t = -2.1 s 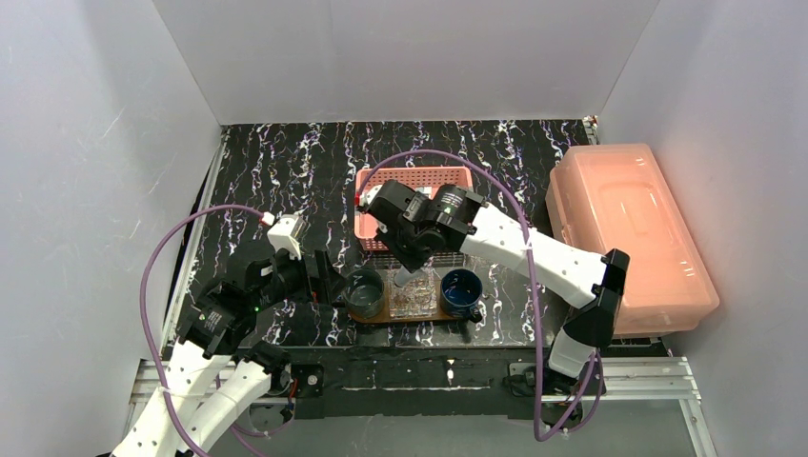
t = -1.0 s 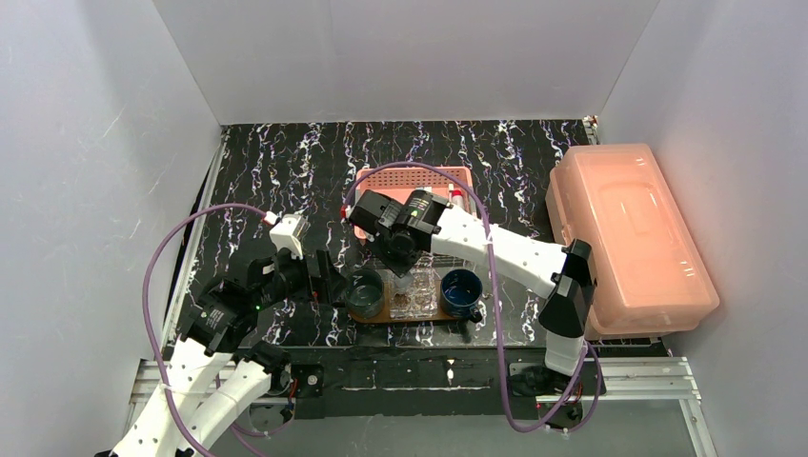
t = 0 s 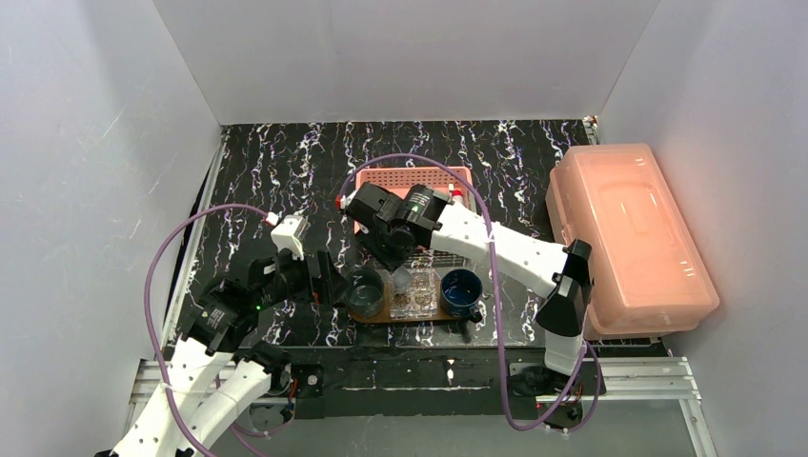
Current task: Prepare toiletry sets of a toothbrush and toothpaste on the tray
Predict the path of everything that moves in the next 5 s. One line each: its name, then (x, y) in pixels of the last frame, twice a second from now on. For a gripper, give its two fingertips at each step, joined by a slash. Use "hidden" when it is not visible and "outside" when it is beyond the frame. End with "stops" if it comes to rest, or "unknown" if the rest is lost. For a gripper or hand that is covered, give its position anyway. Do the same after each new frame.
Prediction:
robot's right gripper: (387, 268)/(397, 258) (385, 245)/(401, 231) (401, 216)/(422, 204) (421, 211)/(442, 200) (433, 216)/(454, 205) (440, 220)/(461, 210) (441, 223)/(462, 214) (445, 224)/(465, 216) (451, 223)/(460, 220) (455, 221)/(455, 221) (450, 217)/(450, 217)

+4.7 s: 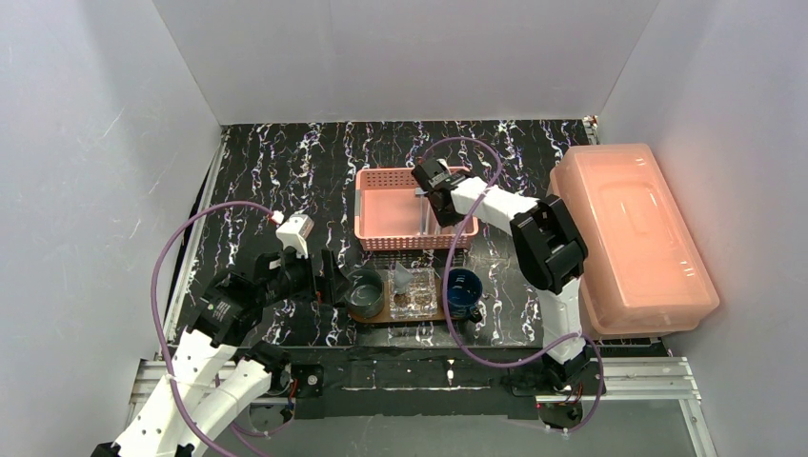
white toothpaste tube with red cap: (457, 212) (453, 211) (451, 208) (432, 227) (411, 249) (390, 271) hidden hidden hidden hidden (377, 281)
robot's left gripper: (321, 275)/(352, 284) (321, 275)/(352, 284) (321, 275)/(352, 283) (322, 275)/(353, 284) (326, 258)/(355, 265) (343, 262)/(366, 264) (350, 269)/(370, 270) (353, 276)/(367, 277) (356, 280)/(361, 280) (351, 284)/(356, 285) (345, 282)/(350, 284)
robot's right gripper: (454, 221)/(454, 221) (450, 216)/(450, 216) (449, 199)/(450, 199) (448, 193)/(449, 193) (432, 231)/(433, 230) (413, 271)/(413, 271) (390, 290)/(390, 289) (384, 288)/(384, 287) (382, 289)/(382, 288) (387, 290)/(395, 266) (385, 266)/(402, 246)

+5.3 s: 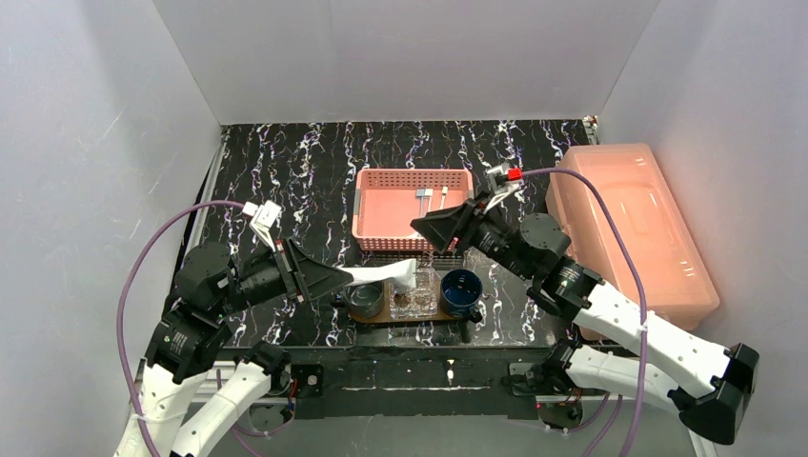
white toothpaste tube with red cap: (377, 274) (384, 264) (389, 255) (391, 252) (393, 250) (393, 254) (392, 254) (393, 243) (428, 232) (444, 248) (433, 260)
robot's left gripper: (347, 273)/(350, 275) (352, 265)/(355, 266) (355, 255)/(358, 257) (361, 252)/(364, 253) (362, 252)/(364, 253) (361, 255)/(367, 258) (349, 261)/(365, 266) (334, 266)/(356, 275) (326, 272)/(352, 281) (323, 280)/(351, 288) (324, 283)/(352, 291)
robot's right gripper: (413, 220)/(427, 213) (430, 227)/(430, 220) (430, 236)/(427, 228) (416, 247)/(413, 241) (413, 248)/(412, 246) (412, 253)/(412, 252) (410, 246)/(410, 246) (423, 232)/(423, 232) (449, 225)/(449, 225) (451, 238)/(451, 238) (434, 253)/(434, 252)

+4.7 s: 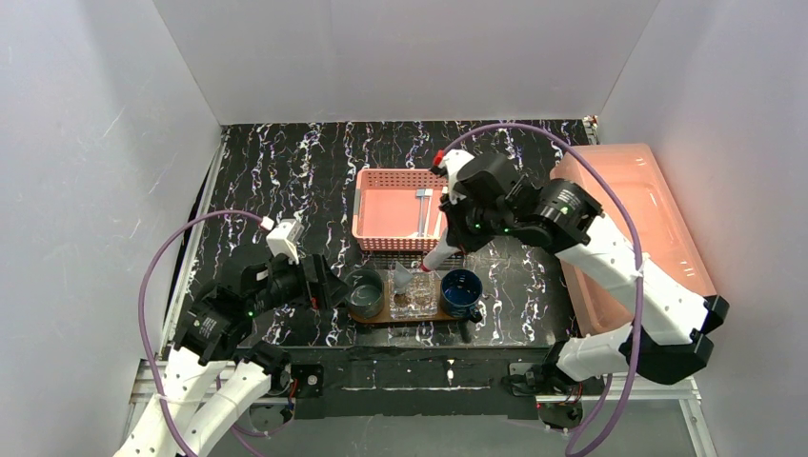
white toothpaste tube with red cap: (439, 254) (428, 265) (423, 270) (422, 272) (421, 274) stops
robot's right gripper: (449, 240)/(449, 240) (433, 253)/(433, 253) (428, 254)/(428, 254) (423, 260)/(423, 260) (421, 263)/(421, 263) (422, 267)/(422, 267) (422, 269)/(422, 269) (418, 271)/(421, 269) (415, 268)/(423, 261) (414, 242)/(428, 233) (416, 210)/(432, 202)

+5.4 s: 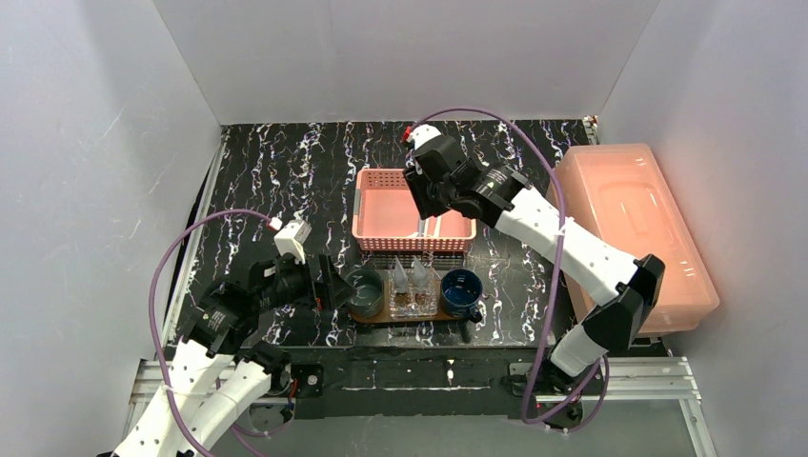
white toothbrush: (441, 212) (441, 212) (441, 212) (441, 212) (441, 212) (441, 212) (440, 211) (439, 205) (447, 188) (440, 201) (411, 228)
robot's right gripper: (417, 205)/(433, 197) (418, 199)/(436, 191) (418, 203)/(437, 196) (428, 209)/(448, 204) (434, 215)/(455, 212) (435, 217)/(450, 216) (440, 216)/(441, 216) (440, 216)/(441, 216) (442, 190)/(443, 190) (451, 183)/(452, 183) (430, 213)/(430, 212)

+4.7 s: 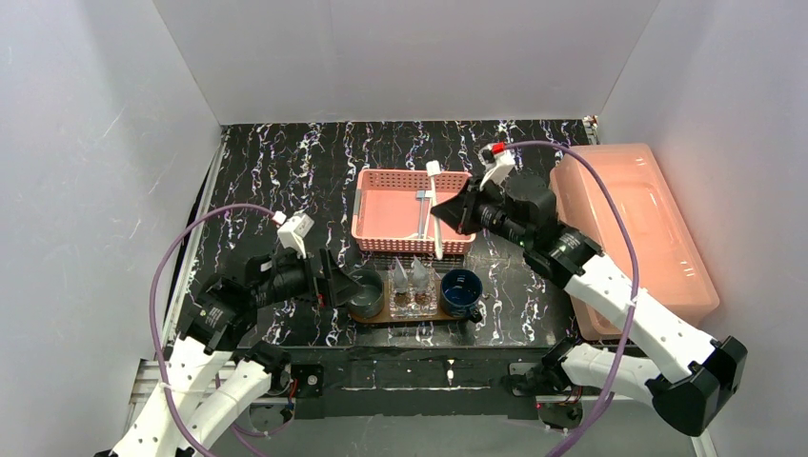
white toothbrush: (436, 210) (392, 242) (365, 245) (360, 242) (362, 241) (363, 243) (365, 248) (368, 262) (370, 279) (372, 295) (375, 298)
robot's left gripper: (339, 280)/(362, 289) (354, 274)/(368, 284) (362, 274)/(365, 286) (361, 279)/(361, 288) (361, 283)/(360, 286) (361, 286)/(360, 287) (360, 293)/(360, 295) (355, 314)/(355, 316) (352, 332)/(351, 335) (351, 339)/(350, 342) (351, 341)/(351, 343)
robot's right gripper: (434, 208)/(435, 208) (388, 240)/(388, 240) (360, 242)/(360, 242) (357, 240)/(357, 240) (360, 237)/(361, 237) (364, 242)/(365, 239) (379, 254)/(390, 243) (392, 251)/(410, 234) (396, 254)/(409, 235) (392, 273)/(395, 259) (392, 277)/(392, 267)

